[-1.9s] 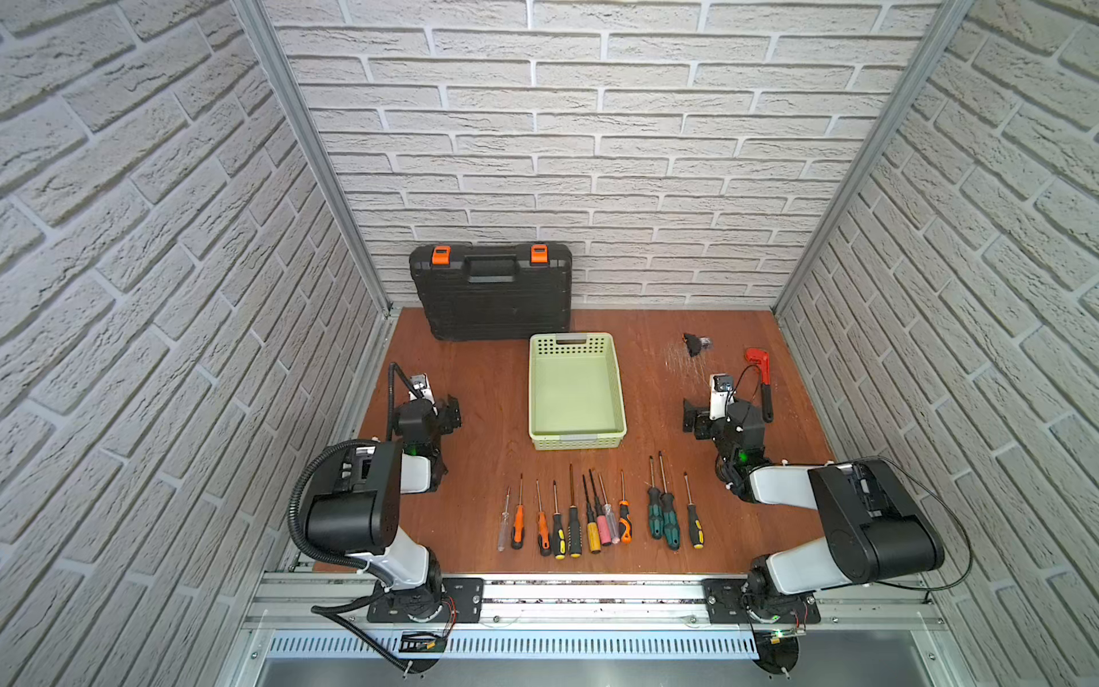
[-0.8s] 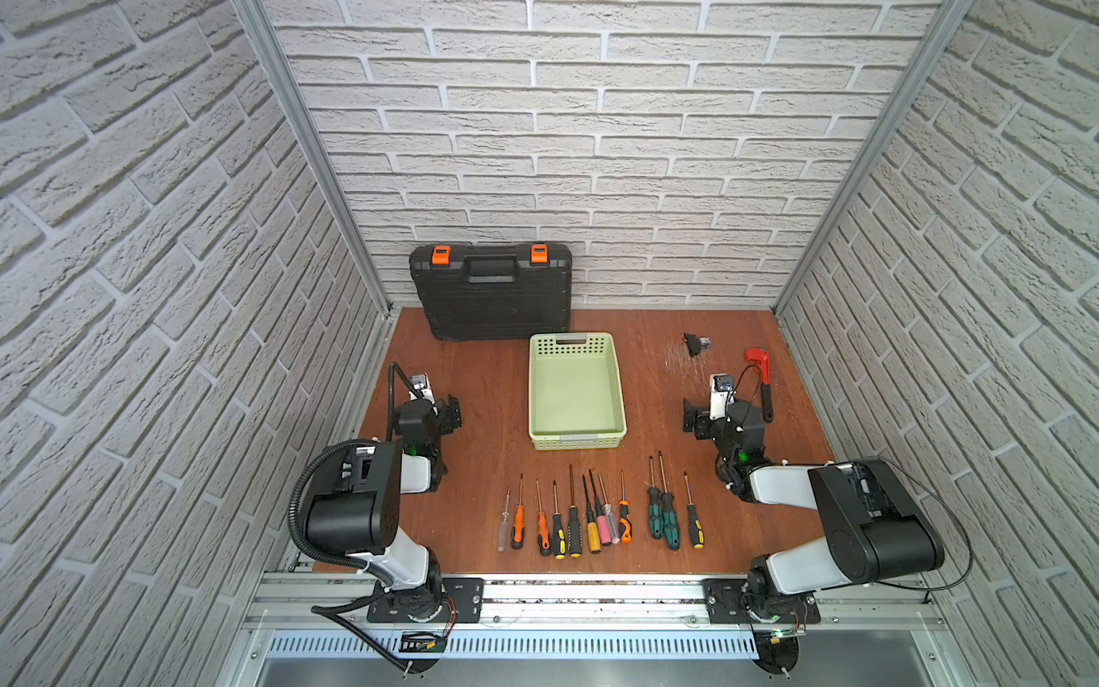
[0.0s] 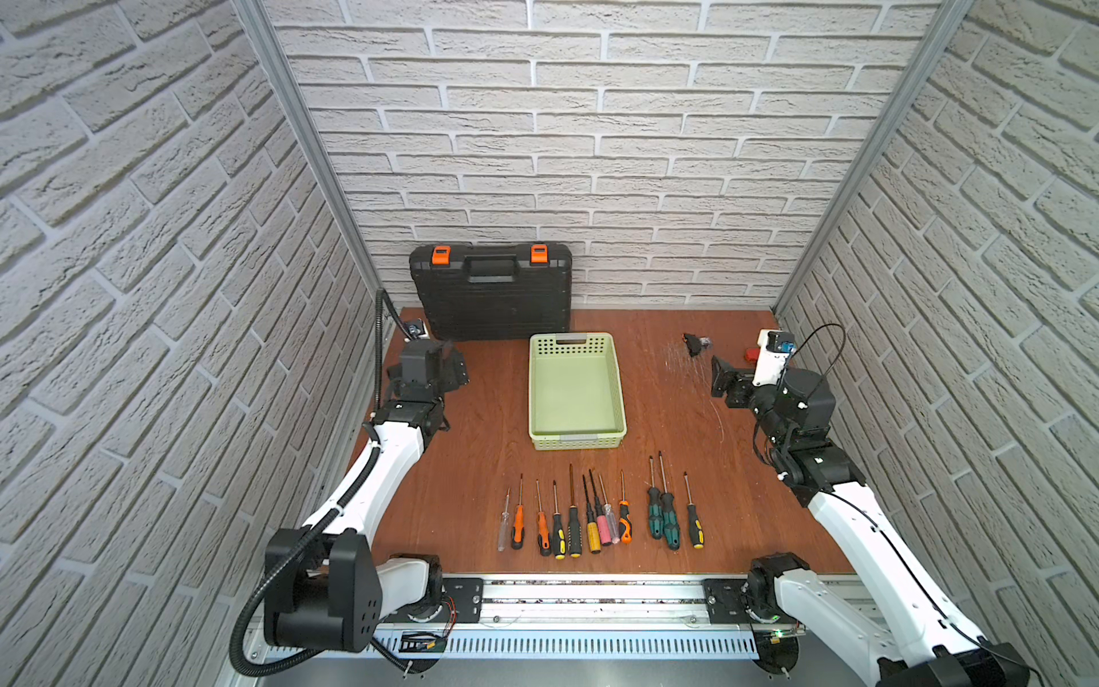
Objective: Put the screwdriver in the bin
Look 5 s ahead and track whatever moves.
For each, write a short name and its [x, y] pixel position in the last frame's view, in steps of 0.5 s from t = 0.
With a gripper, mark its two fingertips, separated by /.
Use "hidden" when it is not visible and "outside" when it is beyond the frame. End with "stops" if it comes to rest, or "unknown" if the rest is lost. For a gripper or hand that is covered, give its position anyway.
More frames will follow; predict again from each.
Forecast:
black and yellow screwdriver: [694, 515] [694, 515] [694, 515] [694, 515] [694, 515] [694, 510] [669, 439] [617, 372] [600, 385] [596, 395] [596, 404]
robot's left gripper: [409, 367]/[453, 357] [452, 421]/[496, 415] [459, 436]/[503, 430] [457, 443]/[501, 437] [456, 442]/[500, 436] [453, 442]/[497, 436] [447, 438]/[492, 431] [438, 444]/[484, 432] stops
robot's right gripper: [713, 359]/[755, 360] [692, 436]/[730, 436] [688, 485]/[720, 488] [691, 508]/[712, 511] [685, 521]/[702, 524] [685, 522]/[692, 523] [674, 441]/[682, 442] [597, 377]/[604, 376] [585, 394]/[591, 393] [591, 404]/[597, 404] [592, 410]/[597, 410]

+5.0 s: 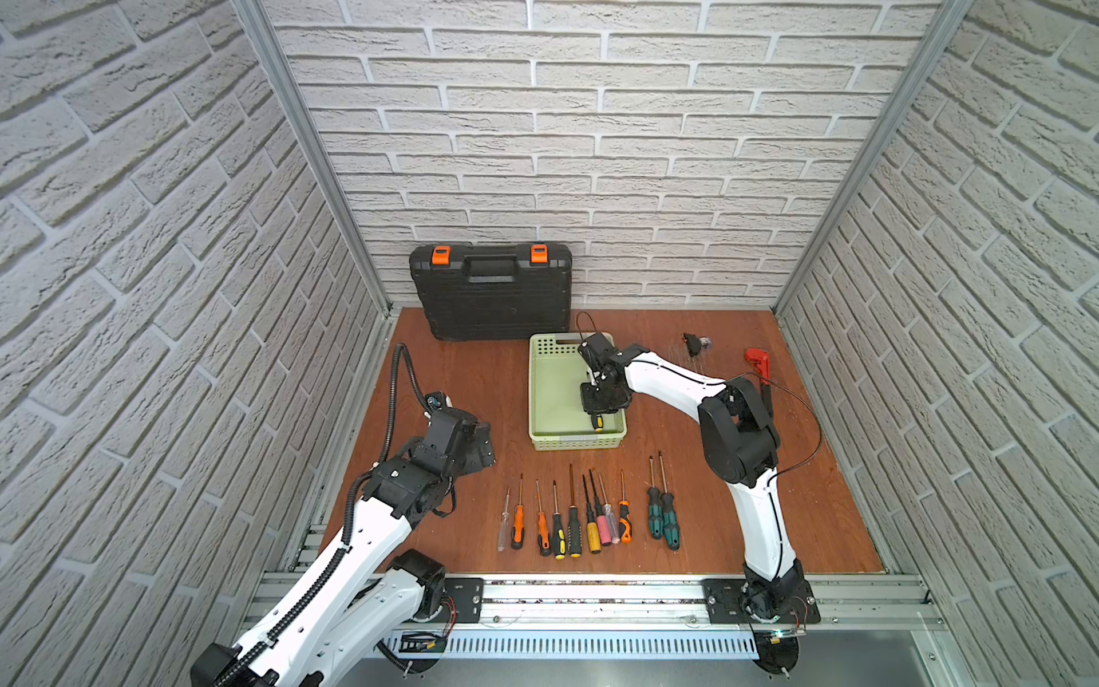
clear-handled screwdriver: [505, 522] [505, 522] [505, 522] [505, 522] [503, 522] [500, 513] [513, 428] [562, 379] [563, 394] [563, 399] [563, 404]
robot's left gripper: [439, 451]/[484, 439] [447, 455]/[491, 445] [477, 486]/[506, 481] [483, 532]/[508, 528] [493, 532]/[506, 530] [496, 532]/[500, 531] [511, 436]/[516, 435] [562, 386]/[567, 386] [565, 403]/[569, 403] [566, 408]/[570, 408] [561, 411]/[574, 412]
robot's right gripper: [592, 410]/[597, 410] [583, 403]/[598, 402] [580, 371]/[595, 369] [589, 407]/[604, 405] [587, 403]/[601, 400] [587, 402]/[601, 400] [595, 399]/[609, 396] [632, 425]/[647, 421] [655, 463]/[671, 460] [659, 480]/[676, 477] [661, 481]/[679, 479]

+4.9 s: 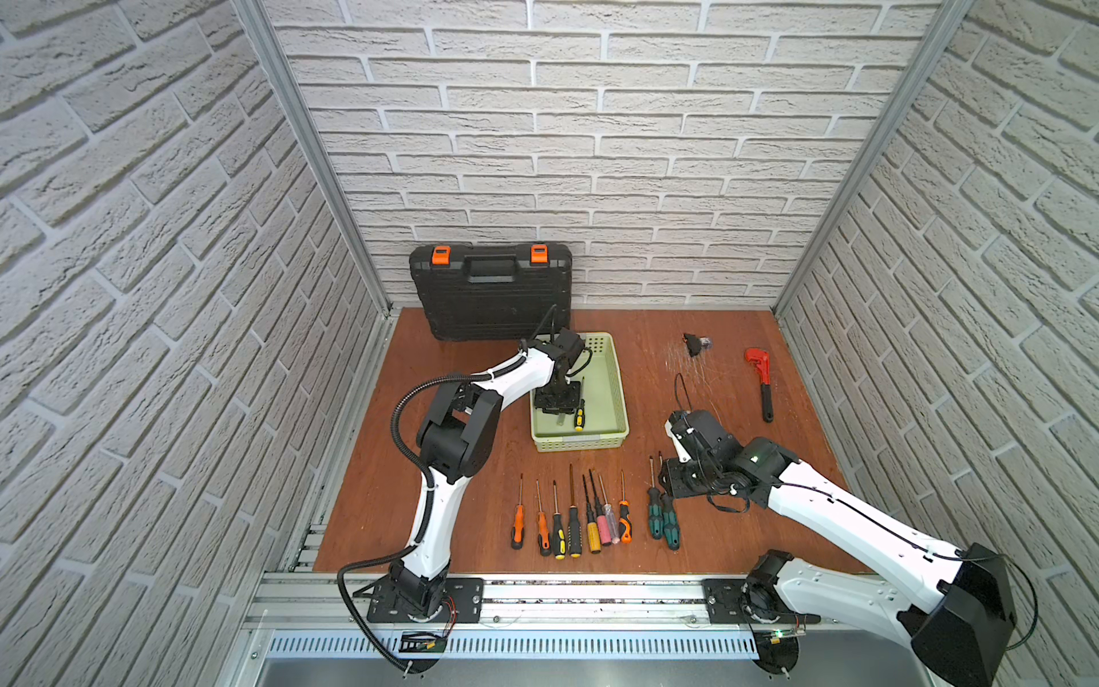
long green and black screwdriver: [668, 508] [668, 508] [668, 508] [670, 509] [677, 505] [642, 436] [600, 398] [591, 404] stops
robot's left gripper: [562, 413]/[573, 413] [553, 389]/[569, 389] [523, 402]/[543, 401] [511, 404]/[532, 403] [502, 405]/[523, 403] [486, 422]/[508, 419] [471, 432]/[500, 427] [459, 439]/[492, 432] [458, 440]/[490, 432] [466, 444]/[497, 437] [490, 474]/[512, 470]
robot's right gripper: [660, 480]/[677, 478] [667, 491]/[688, 490] [665, 507]/[683, 507] [663, 509]/[678, 509] [667, 513]/[678, 513] [648, 424]/[660, 424] [576, 395]/[585, 393] [587, 402]/[596, 401] [586, 408]/[596, 407] [584, 406]/[598, 405] [571, 381]/[586, 379]

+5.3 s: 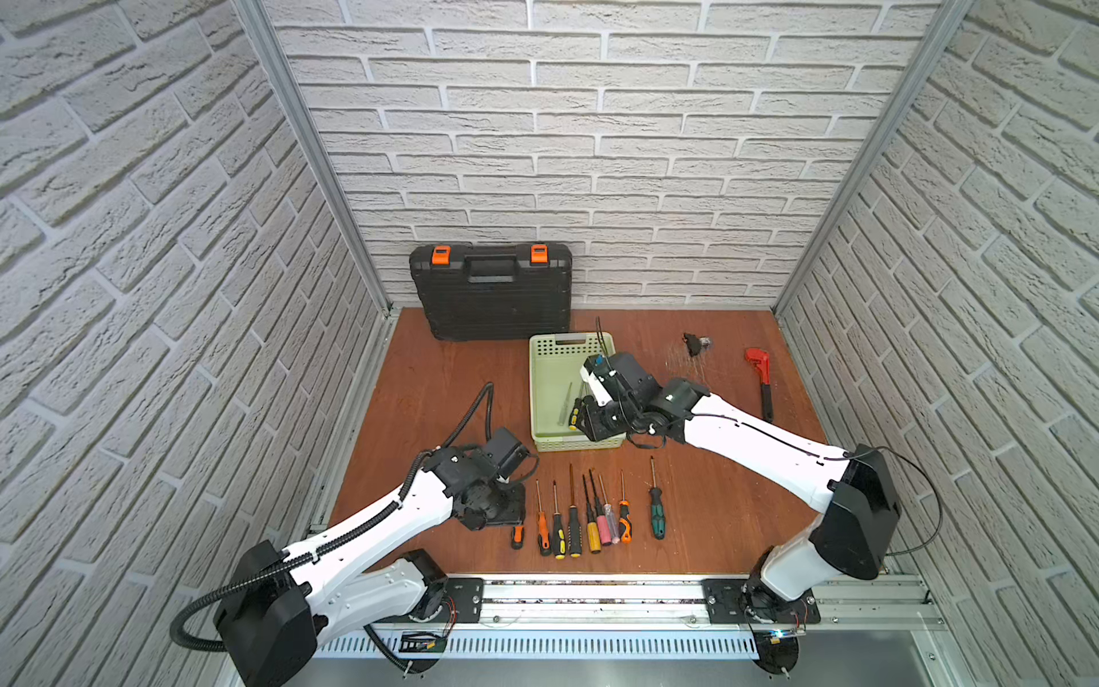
orange screwdriver with black cap: [519, 517] [519, 517] [521, 510] [528, 448] [538, 418] [550, 410] stops
robot's left gripper: [499, 518]/[523, 516] [511, 530]/[529, 528] [517, 533]/[527, 532] [514, 491]/[525, 489] [553, 396]/[563, 396] [553, 411]/[562, 411] [551, 422]/[560, 423] [550, 420]/[563, 420] [540, 397]/[559, 396] [513, 438]/[534, 436] [500, 448]/[521, 444]
robot's right gripper: [579, 423]/[594, 419] [607, 453]/[621, 449] [606, 451]/[619, 448] [608, 446]/[622, 443] [610, 439]/[624, 436] [643, 461]/[659, 457] [644, 482]/[665, 477] [645, 487]/[666, 483] [650, 494]/[671, 491] [650, 510]/[668, 508] [648, 511]/[659, 510]

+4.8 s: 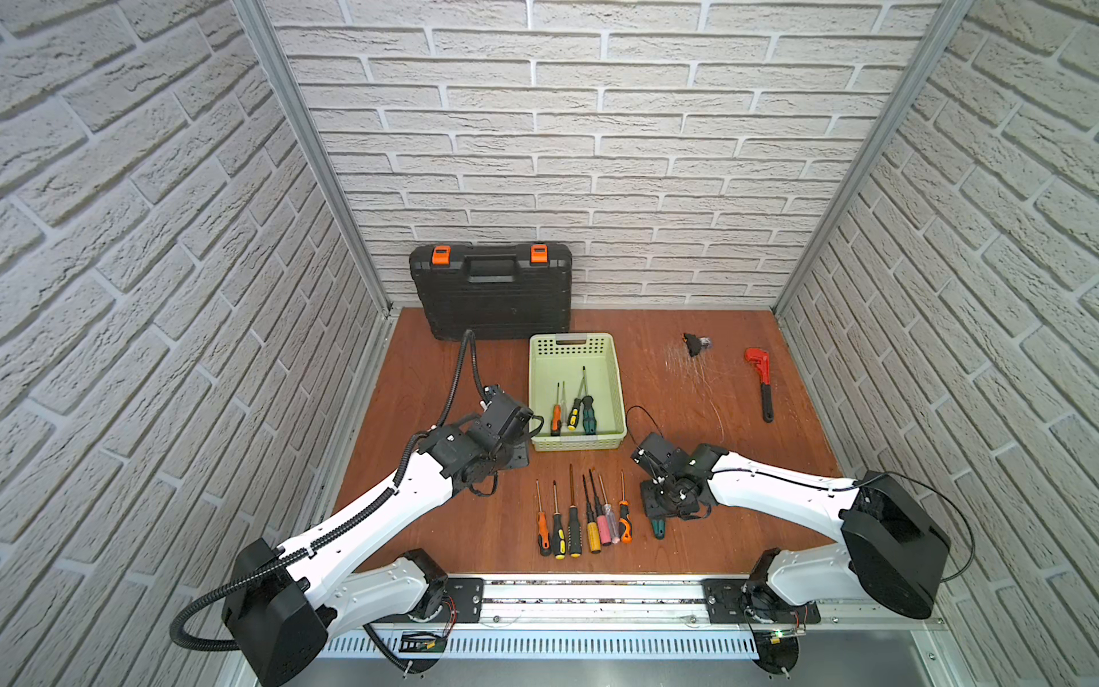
green and black screwdriver: [656, 505] [660, 505] [642, 442] [603, 407] [597, 405] [598, 407] [601, 407] stops
robot's left gripper: [501, 448]/[522, 445] [498, 446]/[519, 443] [484, 437]/[507, 432] [467, 446]/[492, 440] [458, 448]/[483, 441] [455, 448]/[481, 441] [463, 452]/[489, 446] [489, 470]/[513, 464] [527, 520]/[549, 518] [528, 534]/[549, 532] [533, 534]/[548, 533]
robot's right gripper: [647, 509]/[662, 508] [650, 511]/[661, 510] [643, 450]/[654, 450] [587, 405]/[596, 404] [589, 412]/[598, 411] [591, 413]/[600, 412] [591, 412]/[602, 410] [584, 390]/[598, 387] [586, 393]/[600, 391] [594, 415]/[606, 413] [592, 413]/[603, 411]

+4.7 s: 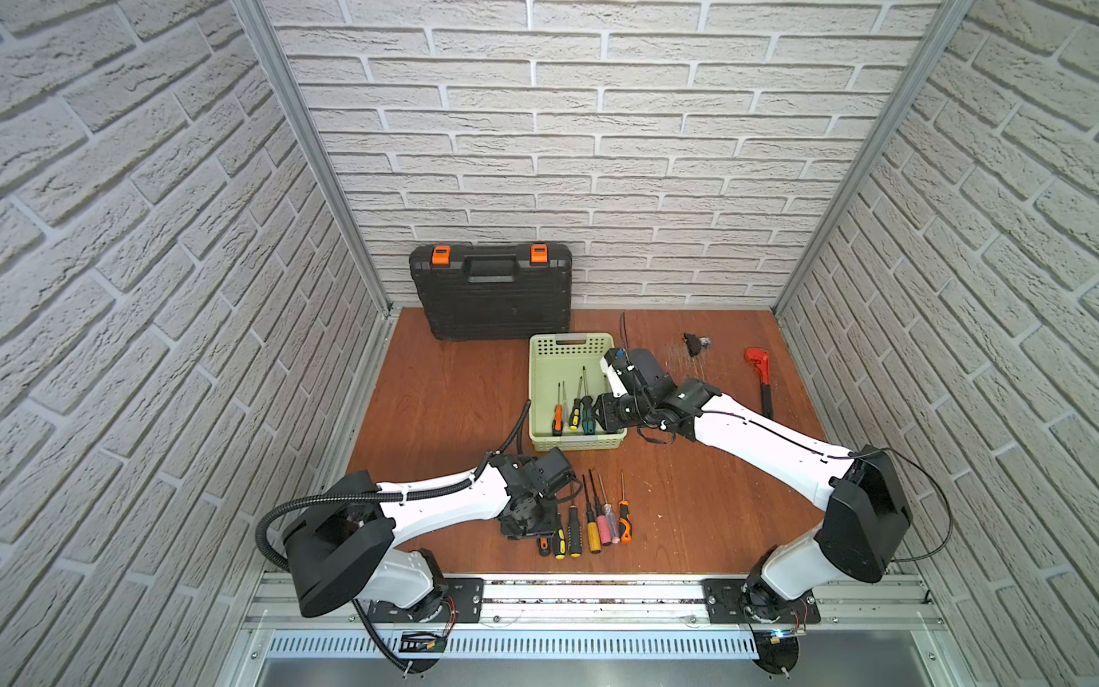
orange and black screwdriver: [543, 524] [534, 522] [526, 516] [541, 443] [558, 400] [562, 407] stops
robot's left gripper: [529, 534]/[549, 532] [538, 534]/[545, 533] [523, 524]/[531, 524] [532, 435]/[540, 434] [562, 402]/[569, 402] [567, 414]/[573, 414] [565, 419]/[573, 420] [562, 415]/[575, 416] [545, 414]/[563, 415] [540, 449]/[561, 454] [532, 440]/[554, 445]
robot's right gripper: [593, 412]/[605, 410] [591, 412]/[602, 410] [590, 411]/[601, 409] [592, 406]/[603, 404] [609, 415]/[621, 413] [613, 438]/[625, 436] [616, 441]/[628, 438] [616, 443]/[628, 440] [622, 474]/[634, 469] [620, 513]/[635, 509] [619, 517]/[633, 514]

